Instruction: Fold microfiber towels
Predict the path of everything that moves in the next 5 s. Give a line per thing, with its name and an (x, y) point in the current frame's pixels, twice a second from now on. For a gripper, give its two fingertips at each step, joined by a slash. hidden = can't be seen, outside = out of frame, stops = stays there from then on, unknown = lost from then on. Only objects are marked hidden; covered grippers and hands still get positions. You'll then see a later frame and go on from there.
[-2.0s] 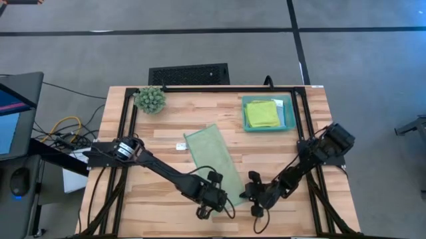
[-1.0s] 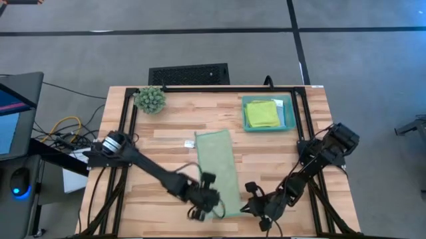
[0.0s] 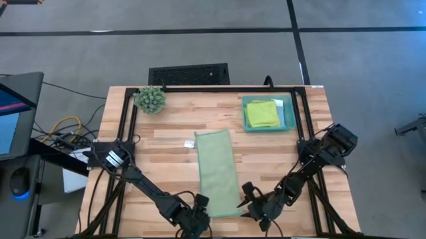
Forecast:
light green microfiber towel: (218, 173) (218, 173) (218, 173) (219, 175) (224, 186) (223, 178) (223, 170) (223, 166) (223, 166) (224, 164) (225, 161)
robot's left gripper: (207, 217)/(204, 224) (206, 215)/(203, 222) (204, 213)/(202, 217) (205, 211)/(205, 211) (206, 221)/(206, 221) (203, 168)/(203, 168) (205, 155)/(205, 155) (205, 149)/(205, 153) (209, 149)/(210, 155) (212, 158)/(212, 158) (210, 143)/(210, 143)
robot's right gripper: (241, 216)/(237, 207) (242, 217)/(238, 209) (241, 217)/(238, 209) (239, 211)/(239, 211) (241, 224)/(241, 223) (235, 174)/(235, 174) (236, 155)/(236, 154) (232, 154)/(233, 148) (237, 152)/(237, 142) (235, 153)/(235, 153) (235, 142)/(235, 141)

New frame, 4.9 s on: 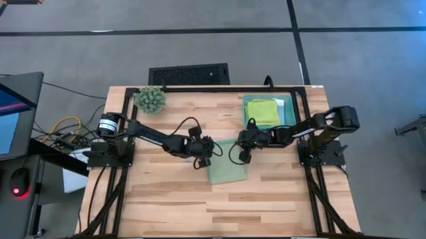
light green microfiber towel: (225, 161) (226, 161) (226, 161) (227, 161) (227, 161) (223, 163) (218, 166) stops
robot's left gripper: (209, 146)/(209, 146) (215, 156)/(215, 156) (212, 149)/(212, 149) (221, 167)/(221, 167) (219, 175)/(219, 175) (200, 161)/(200, 161) (201, 155)/(201, 155) (212, 182)/(212, 187) (212, 183)/(212, 196) (211, 184)/(211, 196) (212, 182)/(213, 192)
robot's right gripper: (235, 144)/(235, 144) (236, 160)/(236, 160) (241, 168)/(241, 167) (246, 157)/(246, 157) (237, 147)/(237, 147) (240, 163)/(240, 163) (235, 174)/(235, 173) (242, 175)/(238, 169) (244, 177)/(238, 169) (241, 173)/(240, 171) (242, 173)/(241, 173)

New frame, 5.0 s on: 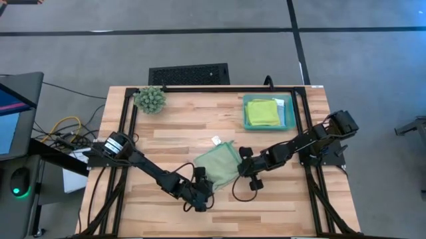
light green microfiber towel: (218, 167) (226, 165) (239, 149) (258, 112) (269, 93) (267, 101) (265, 109) (265, 111) stops
robot's left gripper: (212, 182)/(213, 192) (213, 182)/(213, 183) (229, 157)/(229, 157) (250, 109)/(250, 109) (257, 81)/(257, 81) (254, 101)/(254, 101) (251, 118)/(251, 118) (253, 119)/(253, 122) (250, 111)/(251, 116) (255, 120)/(255, 120) (252, 126)/(252, 126)
robot's right gripper: (242, 173)/(241, 173) (246, 174)/(246, 173) (260, 159)/(259, 159) (287, 100)/(287, 100) (287, 75)/(287, 75) (286, 96)/(286, 96) (285, 117)/(285, 117) (284, 124)/(284, 120) (284, 120)/(286, 114) (282, 123)/(282, 123) (281, 126)/(281, 126)

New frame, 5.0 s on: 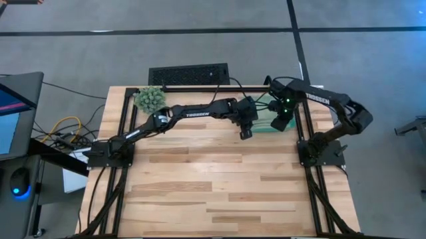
robot's left gripper: (252, 126)/(252, 126) (254, 120)/(254, 120) (251, 118)/(251, 118) (238, 116)/(238, 116) (219, 129)/(219, 129) (189, 133)/(189, 133) (174, 140)/(174, 140) (167, 140)/(167, 140) stops
robot's right gripper: (281, 126)/(281, 126) (281, 117)/(281, 117) (280, 126)/(280, 126) (280, 117)/(281, 116) (267, 121)/(267, 121) (260, 139)/(260, 139) (260, 140)/(260, 140) (259, 134)/(259, 134) stops

